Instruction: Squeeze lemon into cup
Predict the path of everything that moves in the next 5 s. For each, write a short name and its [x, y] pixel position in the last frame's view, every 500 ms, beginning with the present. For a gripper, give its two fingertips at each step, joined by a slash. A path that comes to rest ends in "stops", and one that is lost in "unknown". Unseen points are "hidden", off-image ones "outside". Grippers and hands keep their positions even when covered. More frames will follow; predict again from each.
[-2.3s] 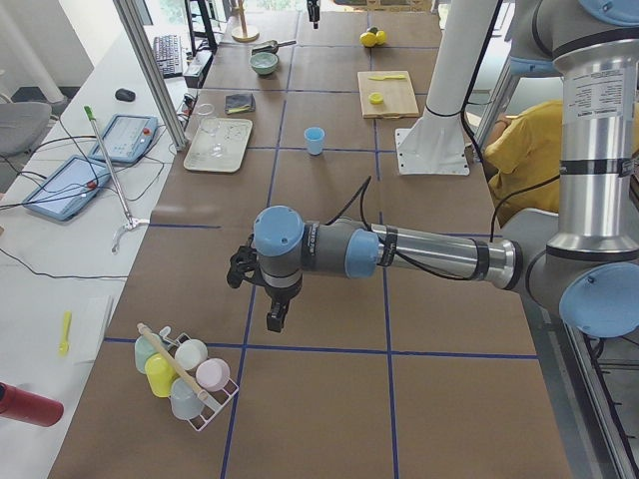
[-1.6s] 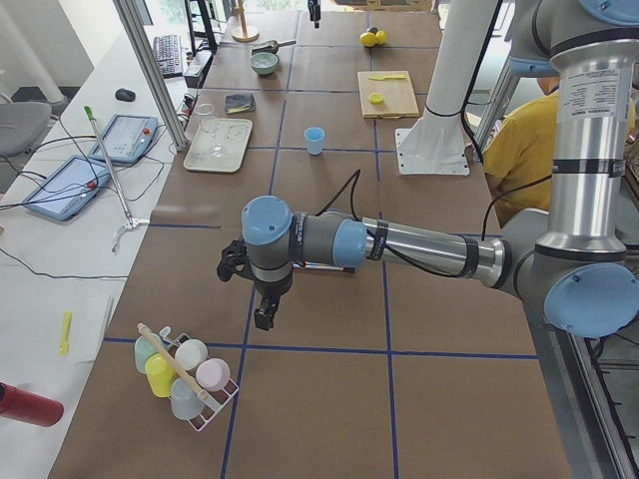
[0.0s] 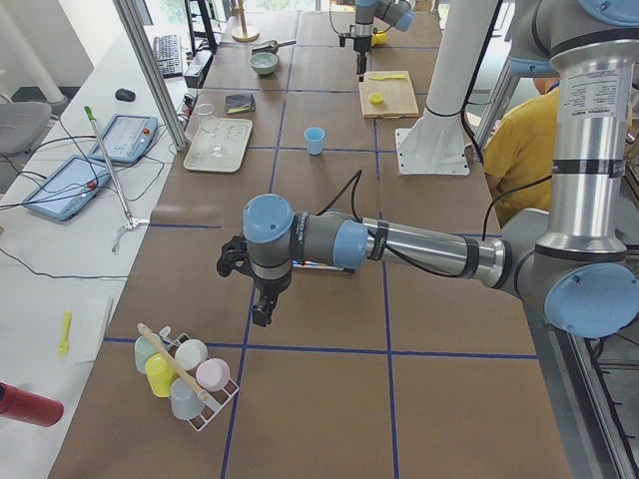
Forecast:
robot's right gripper: [359, 83]/[358, 76] [372, 96]/[371, 88] [374, 99]/[373, 90] [374, 102]/[374, 92] [374, 105]/[373, 95] [373, 104]/[372, 95] [373, 104]/[372, 96] [372, 102]/[372, 97] [373, 97]/[373, 93] [372, 94]/[372, 92] [365, 92]/[365, 91]

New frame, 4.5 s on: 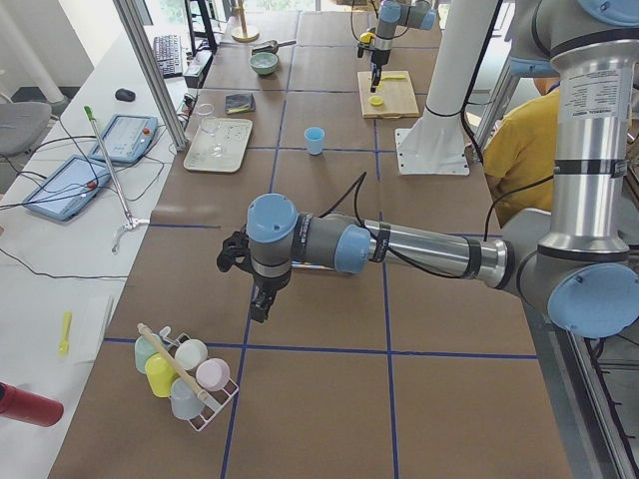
yellow lemon slice: [377, 88] [365, 90] [353, 91] [342, 99] [333, 109] [323, 119] [317, 127] [314, 135] hidden hidden hidden
robot's left gripper: [263, 316]/[280, 284] [264, 316]/[281, 284] [264, 315]/[281, 283] [266, 316]/[282, 284] [268, 315]/[284, 283] [269, 312]/[285, 280] [269, 312]/[285, 279] [269, 312]/[285, 280] [269, 311]/[284, 279] [267, 292]/[280, 261] [283, 273]/[293, 247]
robot's right gripper: [372, 94]/[372, 92] [365, 92]/[365, 91] [346, 97]/[347, 95] [325, 110]/[326, 108] [313, 125]/[315, 123] [311, 129]/[313, 126] [310, 130]/[314, 126] [308, 134]/[313, 127] [307, 134]/[313, 126] [307, 118]/[315, 109] [310, 84]/[315, 76]

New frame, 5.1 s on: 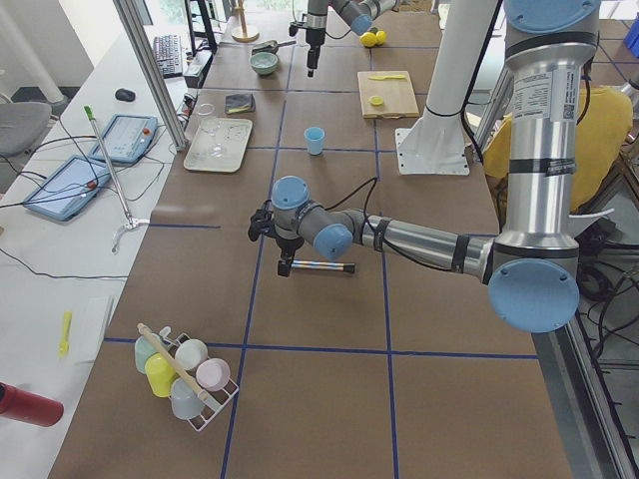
steel muddler with black tip: [323, 266] [323, 266] [323, 266] [323, 266] [323, 266] [323, 266] [322, 262] [321, 247] [320, 232] [319, 210] [319, 165]
robot's left gripper: [285, 274]/[294, 248] [290, 281]/[295, 257] [291, 278]/[294, 255] [297, 276]/[300, 256] [298, 274]/[300, 261] [298, 275]/[301, 262] [299, 274]/[301, 261] [300, 270]/[301, 263] [299, 256]/[300, 249] [295, 208]/[298, 201] [298, 158]/[302, 152]

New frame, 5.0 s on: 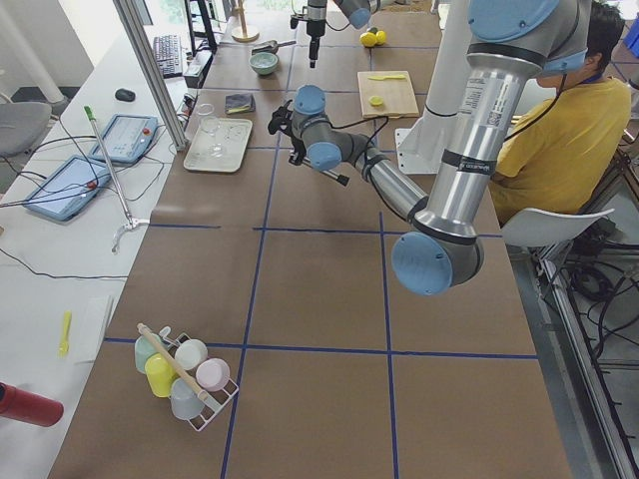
steel muddler with black tip: [319, 169] [310, 129] [308, 113] [307, 101] [309, 97] [311, 101] [311, 105] [310, 109] [309, 113] [308, 117] [310, 122]
robot's left gripper: [298, 162]/[302, 156] [291, 117]/[295, 111] [283, 88]/[288, 83] [290, 84]/[294, 79] [296, 84]/[300, 78] [299, 93]/[303, 87] [300, 94]/[303, 88] [299, 99]/[302, 94] [299, 102]/[301, 97] [297, 104]/[300, 99] [300, 110]/[303, 106]
robot's right gripper: [313, 69]/[315, 61] [311, 65]/[314, 57] [313, 59]/[317, 51] [314, 56]/[318, 48] [315, 52]/[319, 44] stops

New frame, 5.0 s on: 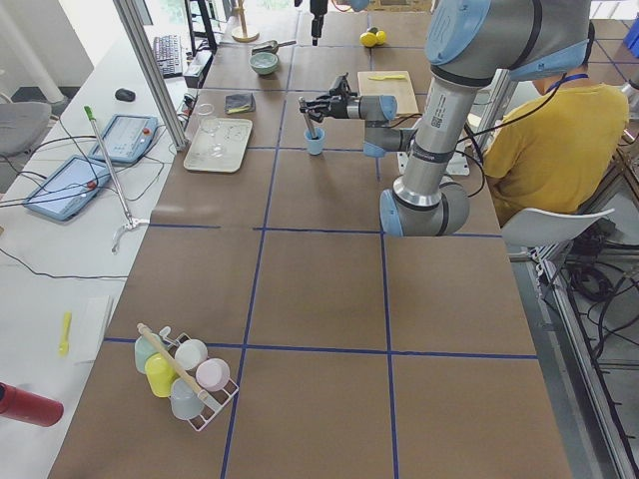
steel muddler with black tip: [310, 123] [311, 112] [313, 102] [314, 92] [313, 106] [310, 122] [314, 154] [320, 196] [327, 237] [329, 260] [325, 264]
robot's left gripper: [300, 110]/[302, 105] [302, 113]/[305, 108] [303, 112]/[306, 107] [305, 80]/[308, 75] [306, 70]/[309, 65] [301, 94]/[305, 90] [284, 155]/[289, 150] [274, 208]/[278, 202] [300, 248]/[302, 241] [307, 265]/[308, 258] [302, 268]/[303, 261]

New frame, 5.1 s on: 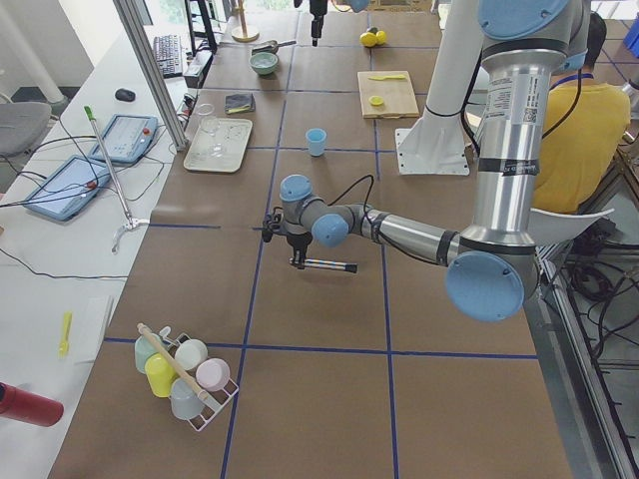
robot's left gripper: [301, 268]/[302, 261] [300, 271]/[301, 265] [300, 273]/[301, 267] [298, 276]/[300, 263] [284, 258]/[289, 234] [279, 274]/[290, 246] [282, 325]/[295, 293] [296, 348]/[307, 312] [297, 346]/[306, 311] [303, 345]/[310, 309] [303, 344]/[309, 309]
robot's right gripper: [315, 48]/[319, 40] [315, 47]/[319, 40] [315, 47]/[319, 40] [315, 47]/[319, 40] [316, 45]/[320, 38] [318, 31]/[320, 23] [326, 19]/[325, 10] [327, 13]/[327, 5] stops

